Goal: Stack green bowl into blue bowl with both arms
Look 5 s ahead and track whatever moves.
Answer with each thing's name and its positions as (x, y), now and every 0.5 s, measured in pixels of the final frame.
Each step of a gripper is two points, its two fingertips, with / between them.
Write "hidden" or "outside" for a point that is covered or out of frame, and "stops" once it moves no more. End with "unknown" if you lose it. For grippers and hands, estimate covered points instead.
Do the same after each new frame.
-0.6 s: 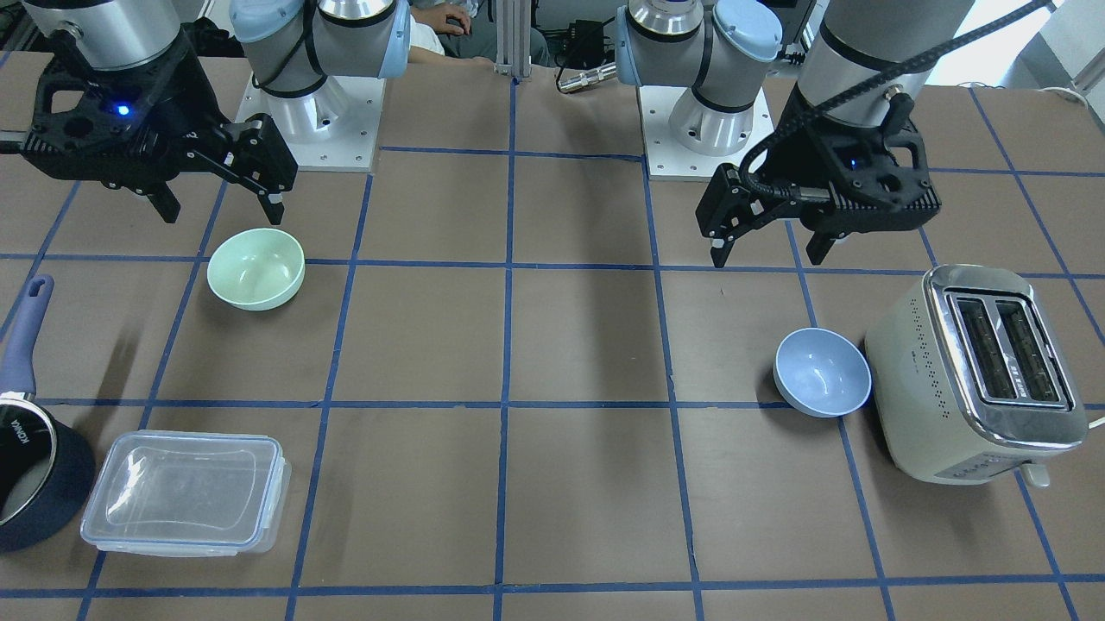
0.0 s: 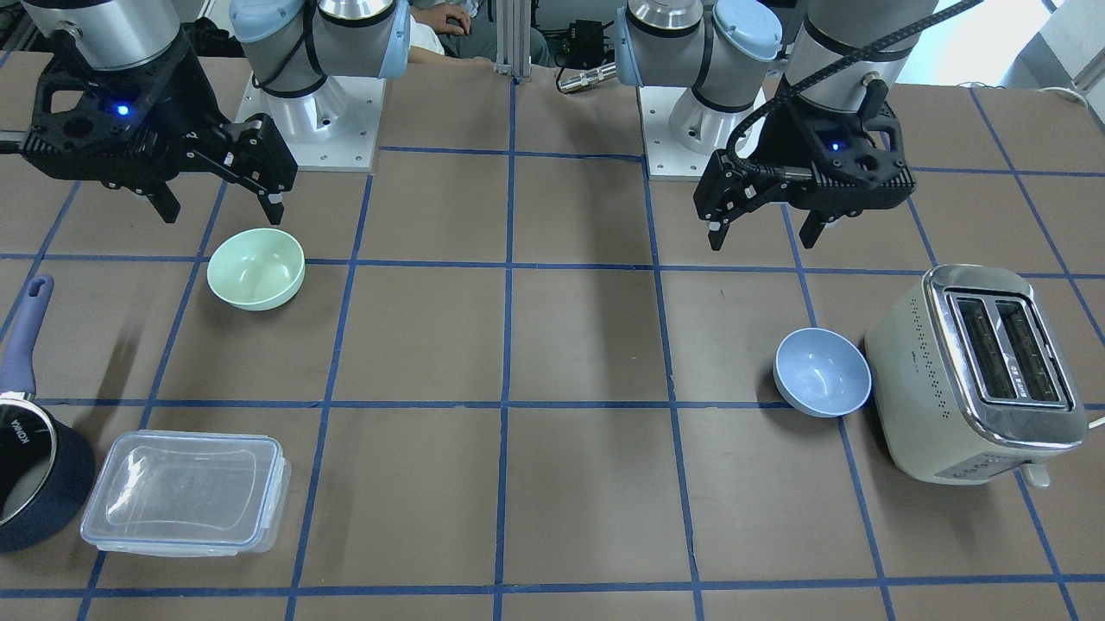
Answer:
blue bowl: (822, 371) (822, 371) (822, 371) (821, 371) (809, 374) (766, 375) (669, 370) (572, 366) (521, 364) stops
robot's left gripper: (801, 245)/(717, 247) (820, 292)/(752, 300) (802, 353)/(743, 359) (805, 362)/(760, 365) (782, 370)/(779, 370) (687, 371)/(684, 371) (537, 355)/(534, 356) (481, 363)/(478, 363) (483, 362)/(465, 364) (592, 361)/(525, 365) (776, 307)/(693, 306)
robot's right gripper: (275, 218)/(180, 216) (276, 218)/(181, 216) (275, 218)/(181, 216) (276, 217)/(181, 216) (276, 217)/(181, 216) (274, 217)/(180, 216) (274, 218)/(180, 216) (273, 218)/(179, 216) (275, 218)/(180, 216) (260, 223)/(173, 219) (224, 253)/(157, 250)

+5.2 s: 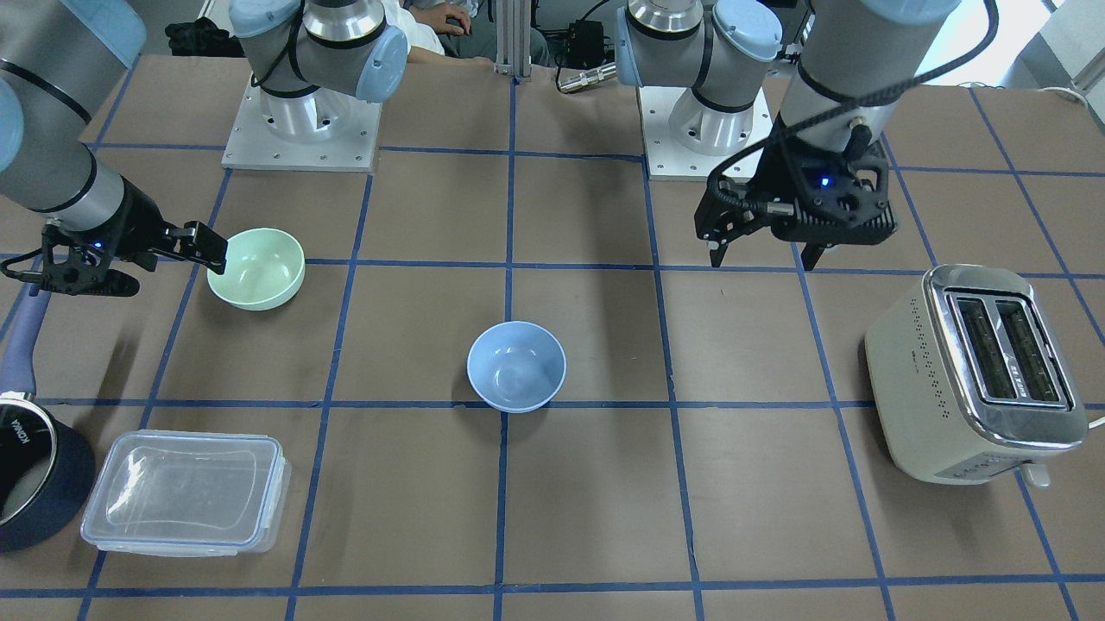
green bowl: (256, 269) (256, 269) (256, 267) (289, 278) (374, 310) (458, 341) (503, 358) (508, 360) stops
robot's left gripper: (800, 269)/(716, 267) (818, 240)/(731, 238) (820, 241)/(732, 240) (816, 240)/(729, 238) stops
robot's right gripper: (222, 267)/(158, 264) (243, 273)/(188, 269) (231, 265)/(212, 263) (214, 272)/(210, 272) (247, 302)/(243, 302) (395, 347)/(391, 347) (461, 351)/(458, 351) (467, 351)/(462, 352) (462, 337)/(403, 338) (370, 260)/(284, 261) (314, 207)/(228, 209)

